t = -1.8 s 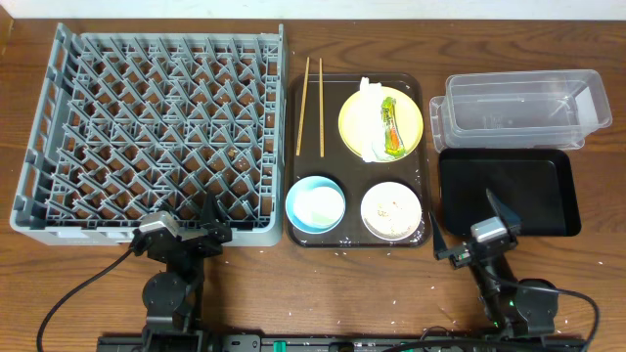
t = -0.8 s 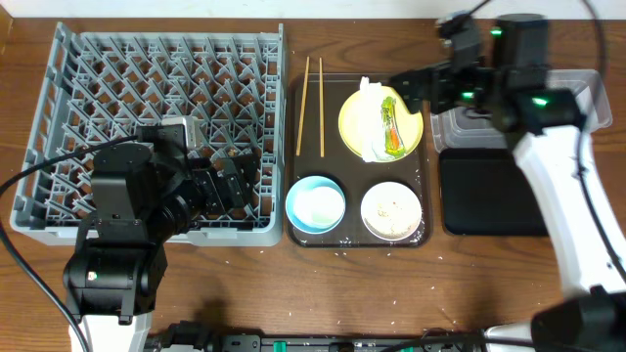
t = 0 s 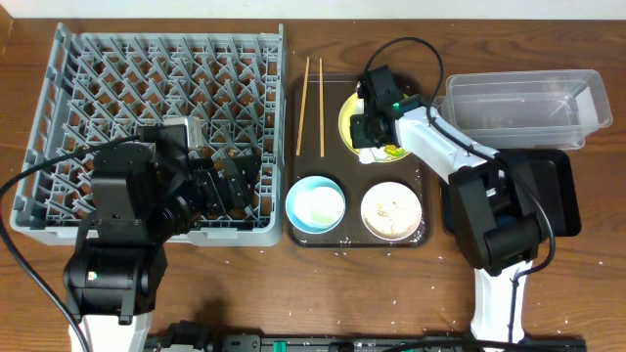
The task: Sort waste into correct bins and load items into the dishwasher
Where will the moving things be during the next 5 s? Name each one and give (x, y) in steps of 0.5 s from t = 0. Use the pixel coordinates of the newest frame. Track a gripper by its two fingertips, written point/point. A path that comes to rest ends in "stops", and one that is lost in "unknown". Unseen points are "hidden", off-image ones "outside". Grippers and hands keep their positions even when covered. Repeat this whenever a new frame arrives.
white paper napkin: (370, 123) (449, 123) (495, 123) (502, 126) stops
green and orange snack wrapper: (392, 127) (392, 127) (393, 127) (395, 128) (486, 104) (481, 122) (481, 122) hidden hidden hidden hidden
white cup: (320, 205) (320, 205) (320, 205) (320, 205) (320, 205) (320, 205) (320, 205) (321, 184) (323, 154) (313, 144) (303, 133)
robot's left gripper: (213, 161)/(257, 160) (213, 161)/(257, 160) (213, 161)/(257, 160) (214, 173)/(258, 170) (214, 174)/(258, 171) (214, 176)/(258, 173) (214, 174)/(258, 171) (214, 174)/(258, 169) (279, 140)/(302, 146) (320, 155)/(334, 169) (314, 143)/(325, 155)
robot's right gripper: (365, 135)/(365, 135) (466, 70)/(466, 70) (463, 77)/(479, 87) (391, 120)/(397, 120) (509, 77)/(509, 77) (485, 83)/(501, 96) (340, 195)/(355, 188) (353, 187)/(353, 187) (337, 137)/(337, 137) (323, 132)/(323, 132) (327, 135)/(327, 113)

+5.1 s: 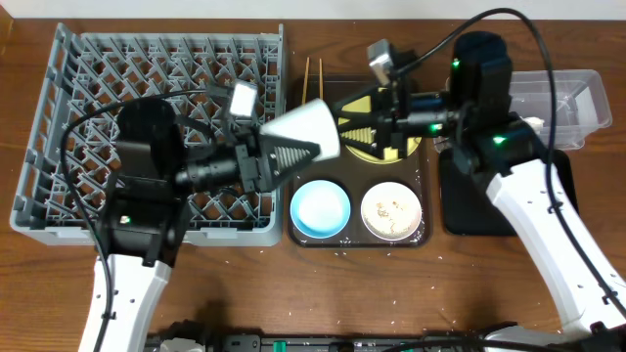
white cup: (301, 132) (177, 171) (164, 204) (163, 207) hidden hidden hidden hidden hidden hidden hidden
white bowl: (391, 210) (391, 210) (391, 210) (391, 210) (398, 204) (407, 194) (434, 182) (472, 168) (478, 166) (479, 170) (479, 172)
rice and food scraps: (392, 211) (392, 211) (392, 211) (392, 211) (398, 207) (407, 197) (440, 198) (487, 208) stops
robot's left gripper: (303, 140)/(315, 148) (154, 203)/(181, 180) (147, 218)/(181, 187) (178, 194)/(215, 168) (229, 192)/(272, 194) (228, 192)/(271, 194) (227, 186)/(270, 189) (226, 186)/(270, 189) (226, 188)/(270, 191) (226, 182)/(270, 185) (227, 180)/(271, 183)
robot's right gripper: (331, 130)/(333, 110) (371, 141)/(389, 137) (367, 146)/(387, 141) (371, 168)/(391, 164) (363, 202)/(378, 201) (377, 206)/(377, 206) (434, 159)/(434, 159) (470, 165)/(470, 165) (478, 164)/(478, 164) stops

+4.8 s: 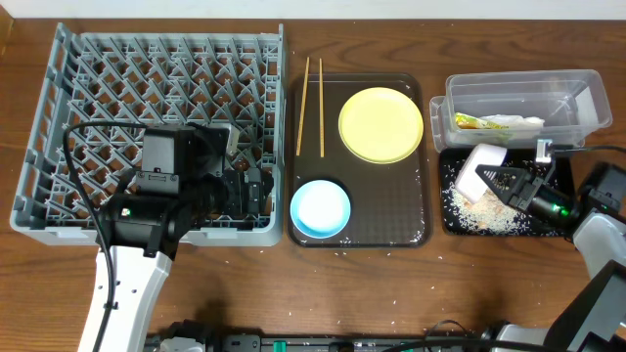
white bowl: (479, 172) (479, 172) (436, 178) (425, 189) (415, 199) (404, 210) stops
wooden chopstick: (321, 108) (321, 108) (321, 108) (321, 108) (321, 108) (321, 108) (309, 102) (269, 87) (272, 120) stops
robot's left gripper: (227, 180)/(271, 183) (227, 180)/(271, 183) (227, 179)/(271, 182) (218, 152)/(257, 149) (293, 109)/(325, 113) (311, 129)/(328, 131) (320, 129)/(322, 129) (267, 101)/(269, 101) (258, 111)/(287, 112) (306, 110)/(328, 114) (307, 122)/(325, 126)
robot's right gripper: (478, 168)/(478, 168) (479, 167)/(479, 167) (421, 178)/(421, 178) (371, 224)/(394, 218) (429, 131)/(464, 136) (427, 132)/(464, 138) (428, 135)/(463, 141) stops

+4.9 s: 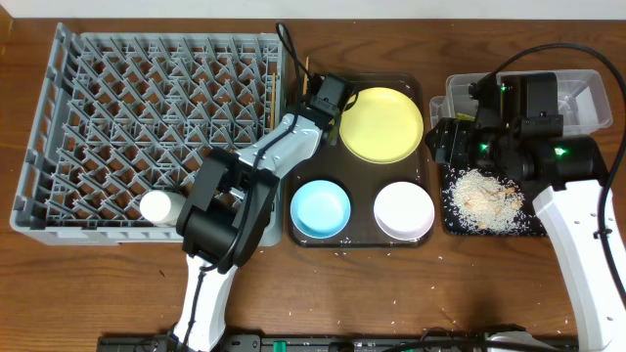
white bowl: (404, 210) (404, 210) (404, 210) (404, 210) (404, 210) (401, 210) (395, 211) (389, 211) stops
wooden chopstick: (303, 107) (334, 114) (321, 89) (262, 113) hidden hidden hidden (267, 128) stops
robot's left gripper: (300, 120)/(320, 124) (326, 129)/(328, 130) (311, 108)/(313, 108) (254, 127)/(257, 127) (258, 119)/(277, 120) (363, 174)/(387, 186) (385, 205)/(397, 212) (372, 175)/(395, 187) (367, 191)/(378, 198) (366, 190)/(367, 191) (331, 136)/(362, 147)
robot's right gripper: (428, 138)/(462, 143) (429, 138)/(461, 143) (430, 142)/(461, 147) (430, 143)/(461, 149) (430, 144)/(461, 149) (493, 143)/(529, 168) (494, 145)/(534, 176) stops

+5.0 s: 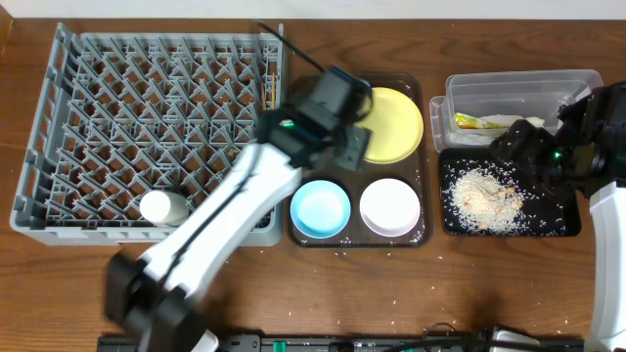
white bowl: (390, 207) (390, 207) (328, 176) (250, 137) hidden (186, 149) (204, 150) (198, 150) (207, 156) (220, 162) (230, 167)
robot's left gripper: (331, 136)/(362, 147) (365, 187)/(378, 193) (376, 202)/(378, 203) (231, 127)/(233, 127) (138, 148)/(139, 148) (156, 148)/(158, 148) (179, 145)/(180, 145) (170, 148)/(171, 149) (209, 157)/(223, 160) (297, 154)/(299, 154) (352, 207)/(353, 208)

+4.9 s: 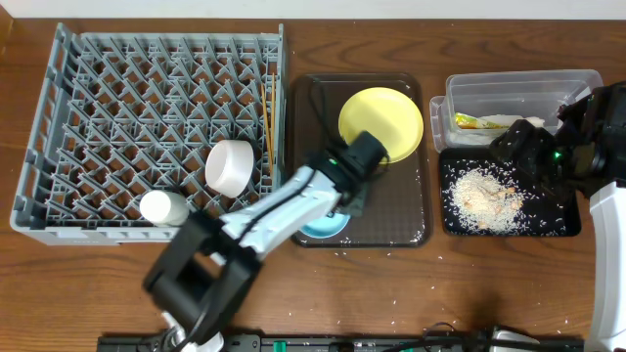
light blue bowl: (320, 208) (355, 213) (376, 215) (356, 201) (266, 134) (164, 131) (142, 129) (168, 133) (177, 136) hidden (179, 136)
robot's left gripper: (340, 199)/(342, 199) (393, 204)/(411, 215) (342, 192)/(359, 201) (350, 207)/(352, 207) (183, 104)/(185, 105) (98, 130)/(99, 130) (126, 128)/(127, 128) (180, 116)/(194, 121) (203, 146)/(204, 146) (247, 164)/(249, 164) (150, 125)/(151, 124)

